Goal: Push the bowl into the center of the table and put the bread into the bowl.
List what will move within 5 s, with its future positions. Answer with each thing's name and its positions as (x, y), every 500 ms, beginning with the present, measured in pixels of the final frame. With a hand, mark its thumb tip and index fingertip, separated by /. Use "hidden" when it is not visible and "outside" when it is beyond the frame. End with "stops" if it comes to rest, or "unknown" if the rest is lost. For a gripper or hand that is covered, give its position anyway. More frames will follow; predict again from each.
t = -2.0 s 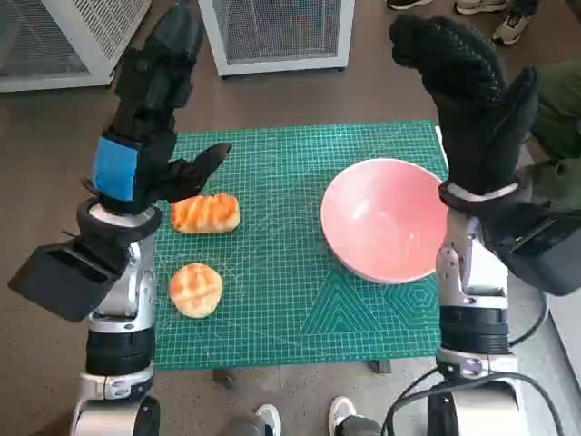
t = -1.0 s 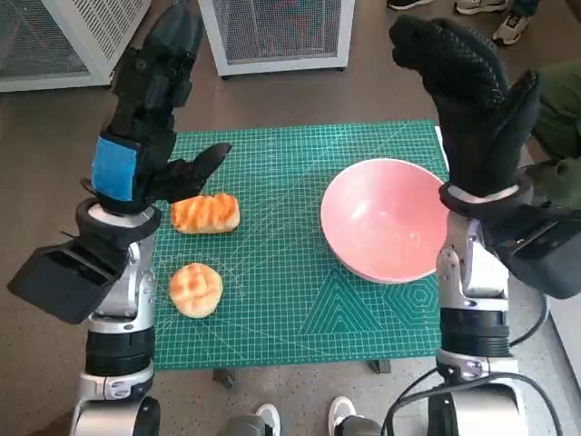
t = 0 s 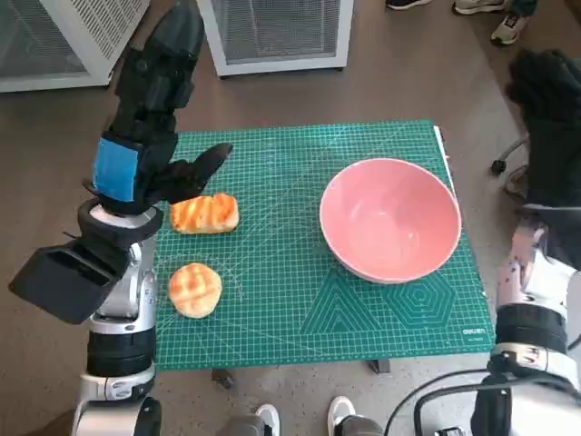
pink bowl: (389, 221) (389, 221) (389, 221) (389, 221) (388, 220) (378, 219) (361, 222) (342, 224) (324, 226) (310, 228) (310, 228)
left robot hand: (230, 146)/(187, 5) (230, 146)/(188, 7) (229, 146)/(188, 7) (225, 145)/(184, 5) (221, 145)/(179, 4) (216, 146)/(171, 5) (214, 147)/(166, 7) (212, 148)/(161, 8) (209, 152)/(155, 13) (205, 155)/(149, 17) (200, 155)/(144, 19)
right robot hand: (579, 95)/(517, 60) (579, 121)/(517, 91) (569, 138)/(509, 116) (538, 144)/(486, 132) (507, 149)/(463, 147) (482, 155)/(439, 153) (460, 157)/(418, 155) (439, 155)/(399, 153) (421, 148)/(380, 148) (415, 137)/(368, 134) (459, 103)/(380, 81)

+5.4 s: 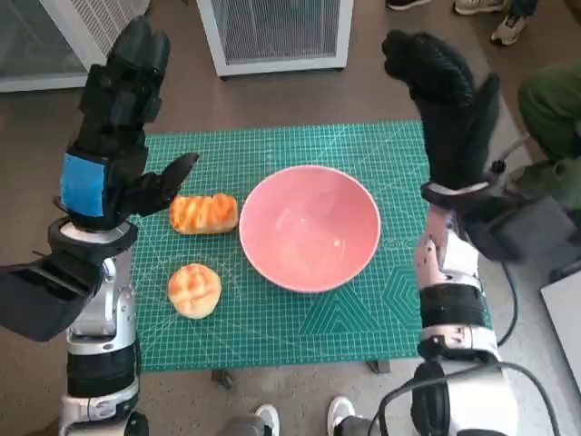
oblong bread roll: (205, 213) (205, 213) (205, 213) (205, 213) (205, 213) (205, 213) (205, 213) (205, 213) (205, 213) (208, 218) (202, 202)
left robot hand: (195, 155)/(141, 20) (192, 171)/(165, 59) (188, 186)/(190, 98) (187, 203)/(204, 128) (191, 222)/(205, 148) (193, 234)/(207, 164) (195, 237)/(212, 176) (202, 242)/(216, 183) (202, 234)/(213, 189) (200, 231)/(213, 193) (193, 215)/(203, 170)
right robot hand: (494, 76)/(389, 39) (502, 83)/(385, 42) (510, 90)/(381, 45) (516, 94)/(379, 46) (520, 95)/(380, 46) (523, 97)/(382, 47) (525, 99)/(385, 49) (528, 102)/(388, 49) (537, 104)/(392, 48) (539, 105)/(390, 48) (542, 106)/(392, 49)

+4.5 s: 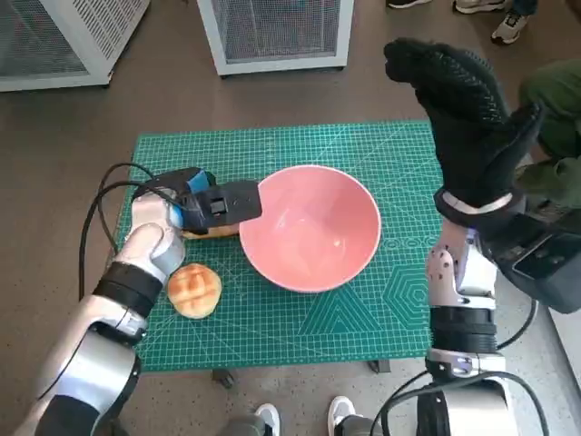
oblong bread roll: (208, 218) (202, 202) (196, 184) (189, 165) (240, 179) (290, 193) (310, 207) (311, 215) (310, 221) stops
left robot hand: (200, 231)/(213, 193) (193, 215)/(203, 170) (184, 198)/(196, 149) (172, 180)/(192, 132) (222, 196)/(248, 149) (272, 213)/(304, 166) (290, 223)/(325, 180) (287, 225)/(324, 172) (280, 225)/(319, 158) (250, 236)/(294, 154) (205, 267)/(256, 175)
right robot hand: (539, 105)/(390, 48) (542, 106)/(392, 49) (543, 108)/(392, 52) (540, 112)/(390, 56) (543, 110)/(392, 54) (547, 108)/(394, 51) (550, 107)/(396, 49) (551, 107)/(397, 48) (552, 106)/(398, 48) (551, 106)/(397, 48) (546, 105)/(393, 49)

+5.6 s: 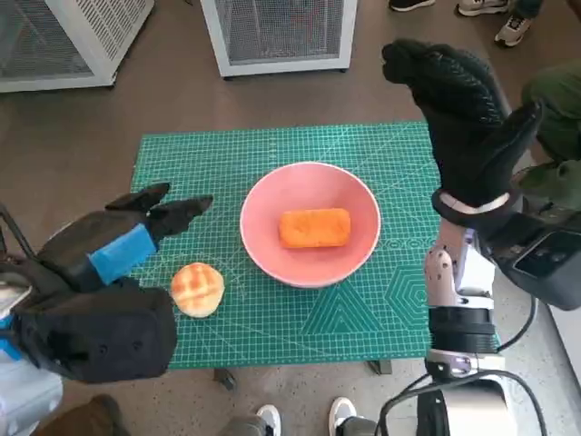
round bread bun: (195, 290) (195, 290) (195, 290) (195, 290) (195, 290) (195, 291) (196, 293) (193, 293) (186, 286) (172, 260) (185, 204)
left robot hand: (150, 304)/(211, 200) (162, 310)/(215, 218) (175, 317)/(219, 236) (188, 316)/(225, 246) (192, 315)/(224, 259) (192, 312)/(221, 267) (192, 309)/(217, 273) (187, 306)/(213, 275) (179, 297)/(207, 269) (165, 269)/(194, 238) (182, 214)/(211, 183)
right robot hand: (539, 104)/(389, 50) (541, 104)/(389, 50) (543, 104)/(390, 50) (544, 104)/(390, 49) (550, 104)/(393, 48) (552, 104)/(393, 48) (554, 104)/(394, 47) (555, 106)/(394, 47) (554, 105)/(394, 47) (556, 103)/(397, 45) (550, 101)/(391, 45)

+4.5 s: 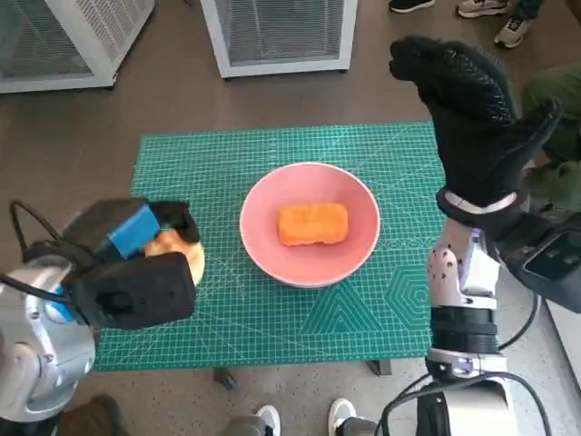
round bread bun: (172, 260) (185, 204) (251, 167) (300, 163) (313, 173) (306, 218) (308, 235) (314, 245) (317, 252) stops
left robot hand: (165, 269)/(194, 238) (182, 214)/(211, 183) (245, 176)/(281, 150) (298, 173)/(333, 154) (310, 180)/(343, 164) (313, 191)/(345, 164) (300, 177)/(322, 122) (285, 156)/(294, 70) (257, 136)/(249, 24) (216, 125)/(186, 1) (194, 126)/(153, 1)
right robot hand: (556, 103)/(397, 45) (550, 101)/(391, 45) (547, 100)/(388, 45) (555, 103)/(394, 44) (556, 106)/(396, 47) (556, 107)/(397, 48) (557, 106)/(396, 47) (559, 104)/(396, 45) (556, 101)/(395, 43) (543, 94)/(391, 37) (531, 88)/(389, 31)

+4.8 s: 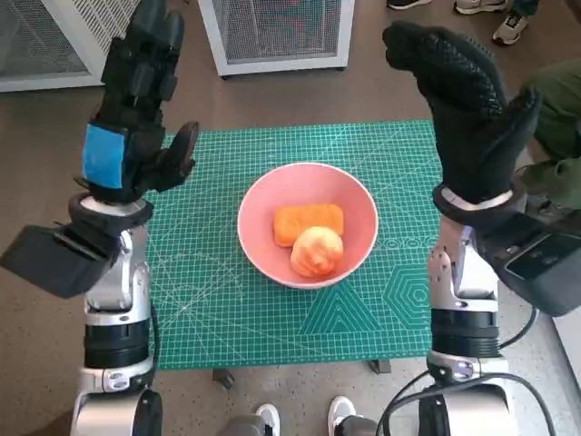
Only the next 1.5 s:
left robot hand: (194, 124)/(154, 1) (192, 128)/(150, 1) (200, 134)/(159, 1) (207, 138)/(170, 3)
right robot hand: (533, 90)/(389, 33) (527, 86)/(389, 27) (525, 81)/(387, 24) (524, 78)/(387, 24)

